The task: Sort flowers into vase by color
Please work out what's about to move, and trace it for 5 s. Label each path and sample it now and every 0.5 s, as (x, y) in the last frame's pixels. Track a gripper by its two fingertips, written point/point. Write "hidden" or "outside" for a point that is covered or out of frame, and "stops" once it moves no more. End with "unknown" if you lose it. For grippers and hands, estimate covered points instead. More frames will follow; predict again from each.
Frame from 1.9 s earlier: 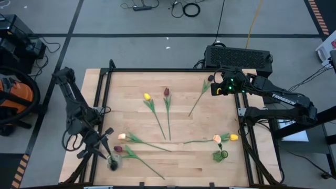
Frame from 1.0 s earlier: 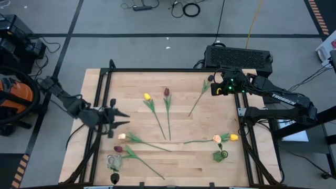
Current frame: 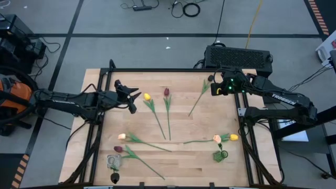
dark red tulip: (167, 108) (167, 108) (167, 108) (167, 108) (167, 108) (167, 108) (167, 110) (166, 101) (165, 87) (152, 73) (146, 75)
robot's left gripper: (138, 88)/(141, 92) (136, 84)/(139, 87) (134, 83)/(136, 86) (134, 86)/(137, 90) (133, 88)/(135, 92) (132, 88)/(135, 92) (132, 88)/(135, 92) (132, 88)/(135, 92) (139, 85)/(141, 89) (139, 72)/(140, 78) (143, 73)/(143, 78)
robot's right gripper: (211, 90)/(211, 90) (209, 81)/(209, 81) (193, 67)/(193, 67) (170, 79)/(170, 79) (167, 89)/(168, 89) (164, 95)/(169, 93) (164, 105)/(170, 103) (166, 108)/(168, 107) (163, 84)/(163, 83) (150, 70)/(150, 70) (144, 77)/(144, 77)

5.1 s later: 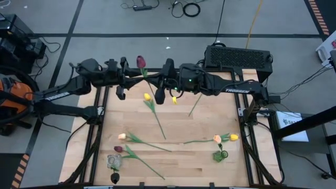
dark red tulip: (145, 77) (147, 82) (146, 81) (146, 80) (145, 80) (145, 80) (141, 82) (124, 100) (100, 120) (95, 141) (98, 146)
robot's left gripper: (144, 73)/(143, 78) (148, 75)/(147, 80) (145, 75)/(144, 80) (147, 76)/(147, 81) (147, 75)/(146, 79) (147, 77)/(147, 77) (142, 78)/(142, 79) (127, 100)/(127, 100) (103, 120)/(102, 121) (96, 141)/(96, 142) (99, 148)/(99, 148)
robot's right gripper: (144, 78)/(144, 78) (144, 81)/(144, 81) (144, 79)/(144, 79) (143, 79)/(143, 79) (143, 81)/(143, 81) (143, 82)/(143, 82) (158, 89)/(160, 83) (164, 97)/(168, 92) (163, 104)/(168, 100) (156, 111)/(161, 108) (155, 110)/(160, 107)

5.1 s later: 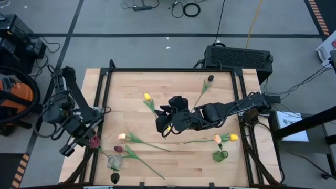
dark red tulip: (99, 148) (103, 151) (105, 151) (107, 151) (108, 152) (108, 152) (108, 152) (108, 148) stops
robot's left gripper: (100, 149)/(100, 149) (104, 152)/(103, 152) (106, 151)/(106, 152) (107, 152)/(107, 153) (109, 153)/(108, 154) (110, 153)/(108, 154) (112, 151)/(107, 156) (110, 148)/(104, 155) stops
robot's right gripper: (155, 110)/(160, 106) (154, 110)/(159, 106) (155, 112)/(160, 108) (151, 115)/(156, 112) (149, 115)/(154, 112) (151, 116)/(156, 113) (150, 118)/(155, 115) stops

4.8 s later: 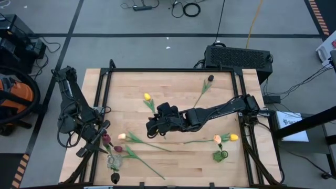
robot's left gripper: (113, 147)/(108, 153) (112, 147)/(106, 154) (115, 144)/(105, 157) (116, 142)/(105, 156) (118, 143)/(109, 156) (119, 141)/(110, 153) (120, 131)/(114, 144) (119, 112)/(117, 127) (110, 91)/(110, 104) (115, 98)/(116, 110) (133, 101)/(136, 111)
robot's right gripper: (149, 118)/(153, 115) (149, 117)/(153, 114) (149, 117)/(153, 114) (149, 117)/(153, 114) (148, 117)/(153, 114) (148, 117)/(153, 114) (148, 117)/(153, 114) (148, 116)/(153, 113) (160, 103)/(165, 101) (184, 93)/(189, 90) (177, 88)/(182, 86)

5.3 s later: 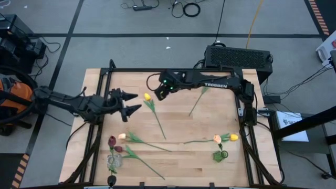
yellow tulip: (153, 111) (153, 111) (155, 111) (157, 110) (164, 94) (174, 68) (203, 75) (222, 78) (223, 105) (221, 133) (222, 148)
robot's left gripper: (138, 95)/(141, 105) (130, 89)/(132, 99) (129, 92)/(131, 102) (129, 92)/(131, 103) (129, 92)/(131, 103) (129, 92)/(131, 103) (129, 92)/(131, 103) (129, 90)/(132, 101) stops
robot's right gripper: (161, 90)/(165, 87) (151, 105)/(155, 100) (146, 110)/(151, 104) (153, 109)/(155, 106) (153, 99)/(153, 99) (167, 65)/(167, 65) (205, 70)/(205, 70) (221, 76)/(221, 76) (225, 104)/(225, 104) (219, 134)/(219, 134) (217, 147)/(217, 147)

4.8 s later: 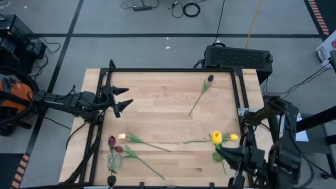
yellow tulip: (219, 149) (226, 147) (233, 144) (222, 139) (220, 137) (218, 137) (217, 137) (216, 138) (217, 140) stops
peach rose with green leaves: (218, 149) (218, 149) (218, 149) (218, 148) (218, 148) (217, 148) (216, 148) (215, 148) (217, 150) (222, 156) (227, 159)
robot's right gripper: (217, 146)/(217, 146) (227, 145)/(227, 145) (231, 143)/(231, 143) (219, 140)/(219, 140) (219, 136)/(219, 136) (217, 133)/(217, 133) (216, 135)/(216, 135) (215, 136)/(215, 136) (217, 139)/(217, 139) stops

